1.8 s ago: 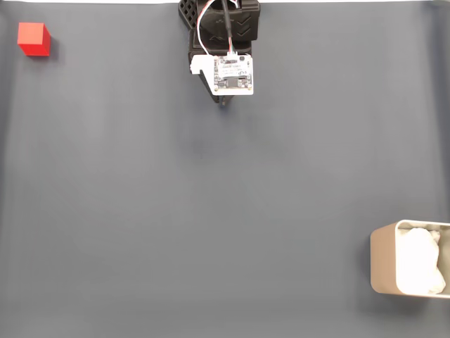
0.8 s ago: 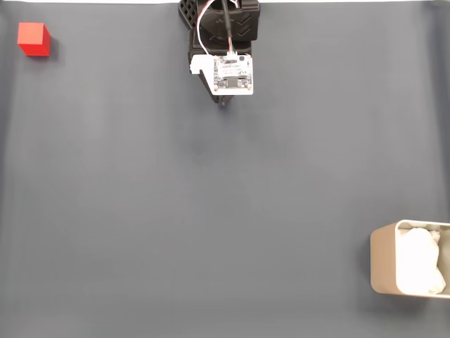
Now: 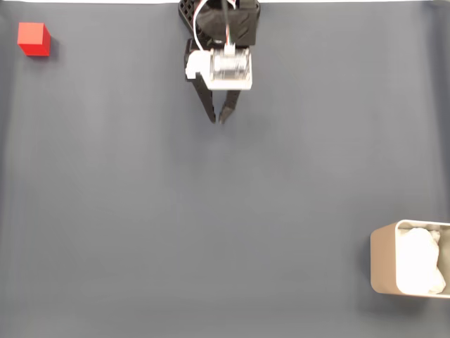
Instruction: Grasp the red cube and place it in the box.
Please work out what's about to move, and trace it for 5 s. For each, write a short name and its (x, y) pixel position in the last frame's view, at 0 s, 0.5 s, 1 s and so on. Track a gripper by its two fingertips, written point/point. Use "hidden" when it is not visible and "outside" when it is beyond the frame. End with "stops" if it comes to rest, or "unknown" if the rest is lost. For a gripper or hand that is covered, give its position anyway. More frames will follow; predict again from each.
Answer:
black robot gripper: (214, 122)/(221, 123) (219, 111)/(228, 112) (209, 107)/(219, 108) (173, 105)/(184, 109) (112, 84)/(120, 90) (72, 50)/(77, 58) (53, 15)/(56, 24) outside outside (42, 0)/(35, 22) (39, 0)/(26, 31)

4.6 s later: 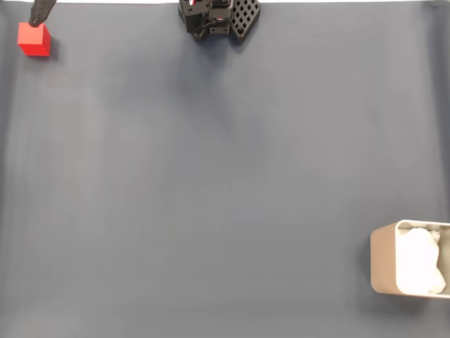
black robot gripper: (42, 0)/(33, 25) (38, 0)/(24, 32) (38, 3)/(22, 46) (36, 6)/(20, 47) (39, 13)/(23, 53) (45, 22)/(32, 59) (49, 28)/(37, 63) (43, 31)/(30, 66) (36, 33)/(25, 62) (34, 33)/(25, 53) (32, 33)/(24, 53)

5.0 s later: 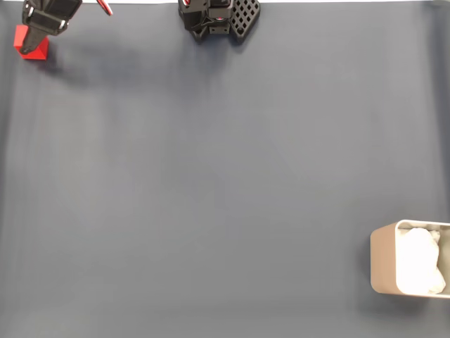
red cube: (31, 42) (18, 63) (27, 108) (95, 166) (194, 192) (288, 199) (349, 209) (393, 216) (405, 227) (417, 237) (429, 248)
black robot gripper: (32, 33)/(24, 53) (16, 53)/(11, 75) (20, 94)/(29, 122) (82, 155)/(110, 178) (178, 189)/(214, 198) (270, 201)/(309, 198) (336, 215)/(371, 203) (382, 224)/(413, 208) (395, 235)/(426, 217) (409, 246)/(438, 227) (422, 257)/(449, 237)

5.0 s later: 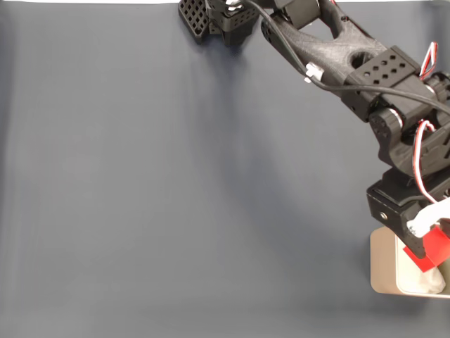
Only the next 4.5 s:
red cube: (429, 248) (430, 250) (432, 253) (411, 256) stops
black robot gripper: (422, 257)/(449, 237) (424, 260)/(449, 239) (427, 263)/(449, 242) (446, 271)/(449, 243) (447, 273)/(449, 245) (448, 274)/(449, 247) (368, 288)/(374, 271) (244, 273)/(254, 272) (230, 186)/(238, 186) (218, 115)/(226, 118)

